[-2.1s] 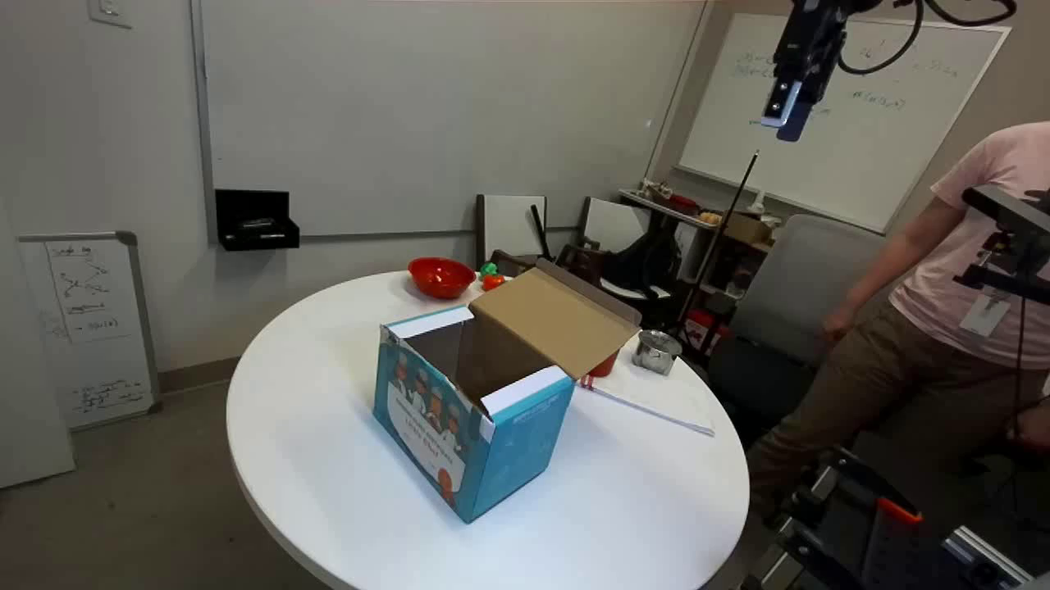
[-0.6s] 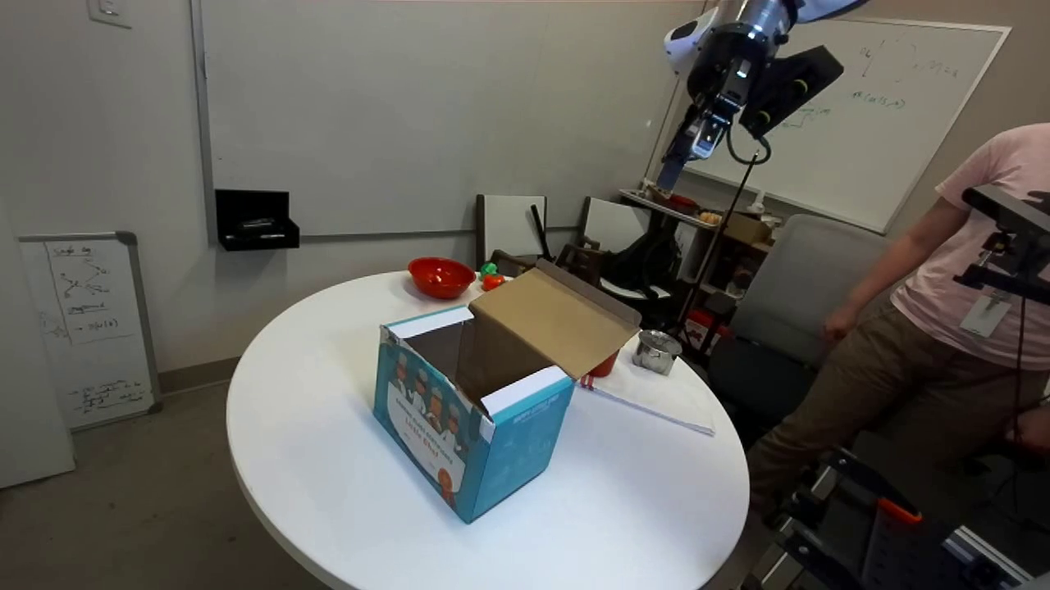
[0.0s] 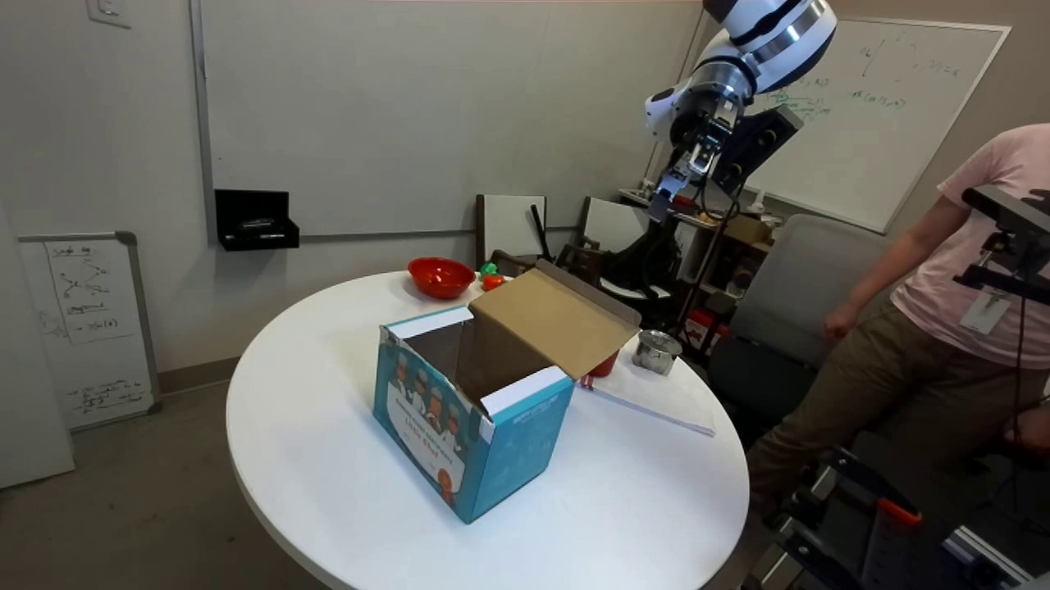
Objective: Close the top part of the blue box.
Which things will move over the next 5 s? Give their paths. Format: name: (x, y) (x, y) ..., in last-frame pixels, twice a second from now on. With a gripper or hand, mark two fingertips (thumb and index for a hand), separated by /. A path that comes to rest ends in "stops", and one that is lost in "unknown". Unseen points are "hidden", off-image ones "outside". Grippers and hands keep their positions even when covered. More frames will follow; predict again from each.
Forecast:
blue cardboard box lid: (555, 316) (555, 316) (555, 316) (555, 316) (555, 316) (555, 316) (555, 316) (555, 316) (555, 313) (555, 305) (547, 296)
human hand on the left: (825, 328)/(832, 336) (825, 326)/(832, 334) (827, 325)/(833, 333) (827, 323)/(833, 331) (826, 321)/(833, 330) (823, 315)/(830, 325) (822, 309)/(829, 319) stops
human hand on the right: (1007, 426)/(1004, 438) (1007, 426)/(1004, 438) (1007, 426)/(1004, 438) (1007, 428)/(1004, 439) (1004, 427)/(1001, 439) (999, 426)/(996, 438) (992, 426)/(988, 438) stops
gripper: (658, 221)/(696, 178) (660, 237)/(708, 187) (654, 248)/(696, 201) (623, 233)/(641, 197) (625, 251)/(639, 214) (615, 279)/(625, 244) (604, 291)/(610, 258) (595, 304)/(601, 270) (586, 311)/(594, 275) (574, 293)/(587, 253) (564, 254)/(583, 208)

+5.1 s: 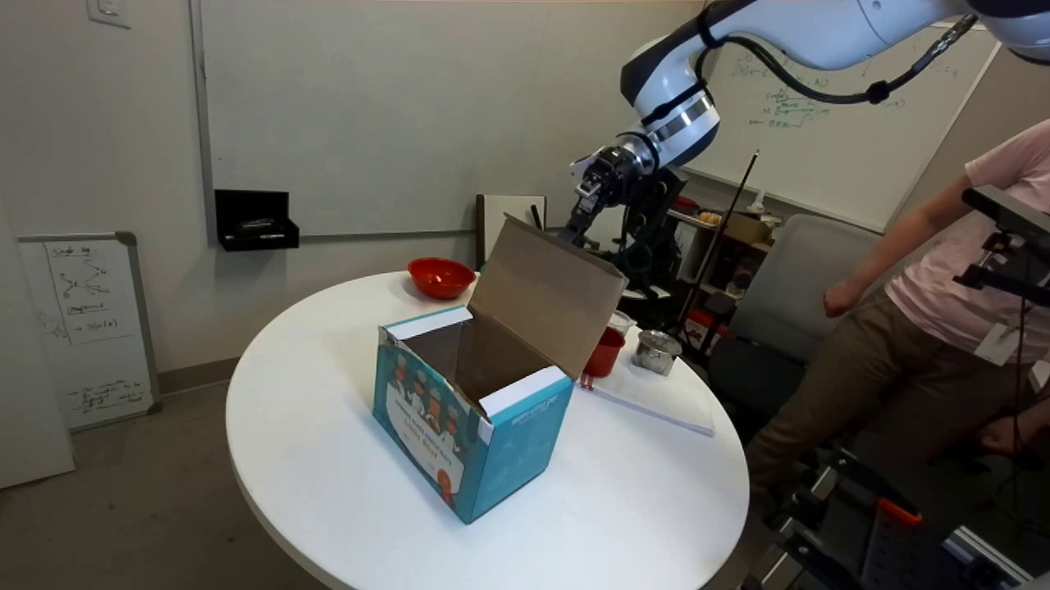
blue cardboard box lid: (546, 295) (536, 293) (508, 312) (479, 331) (477, 333) (477, 333) (477, 333) (477, 334) (476, 340) (474, 353) (472, 356)
gripper: (562, 249)/(582, 203) (548, 249)/(571, 198) (528, 271)/(544, 212) (488, 292)/(491, 233) (477, 283)/(473, 238) (497, 269)/(482, 239) (516, 308)/(493, 294) (493, 316)/(465, 308) (476, 323)/(444, 317) (471, 342)/(439, 338) (468, 349)/(436, 346)

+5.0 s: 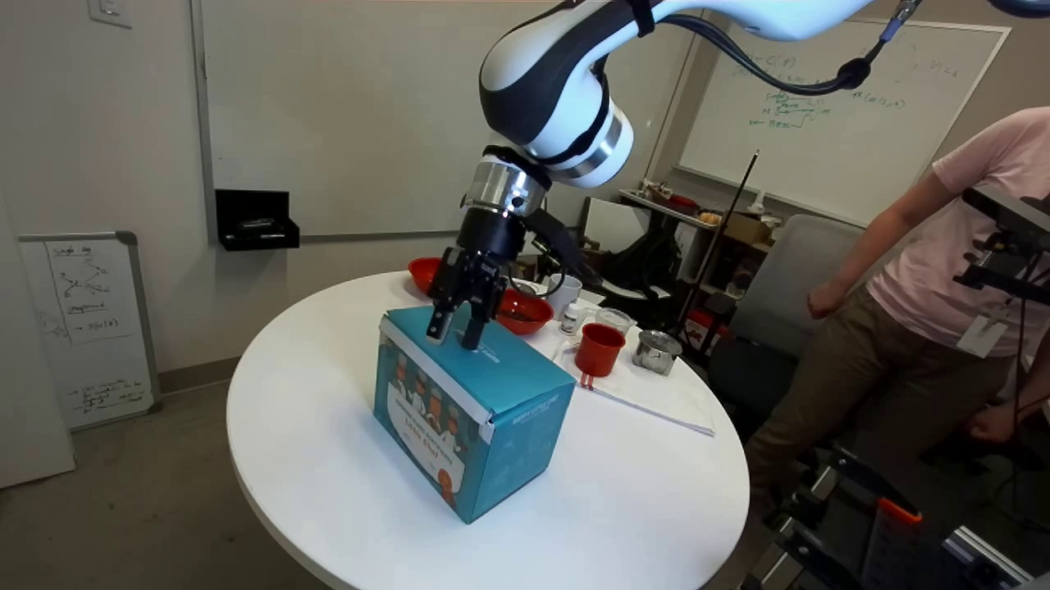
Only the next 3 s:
human hand on the left: (807, 305)/(814, 315) (806, 305)/(812, 315) (806, 306)/(812, 316) (809, 308)/(815, 317) (815, 311)/(821, 321) (874, 289)/(882, 294) (969, 250)/(978, 246)
human hand on the right: (970, 421)/(968, 433) (967, 420)/(967, 431) (967, 421)/(967, 432) (975, 422)/(974, 434) (989, 425)/(986, 436) (1000, 369)/(994, 380) (1010, 273)/(999, 285)
gripper: (468, 349)/(436, 346) (472, 376)/(440, 375) (468, 376)/(435, 375) (469, 372)/(436, 370) (487, 324)/(445, 319) (531, 275)/(477, 269) (549, 263)/(495, 257)

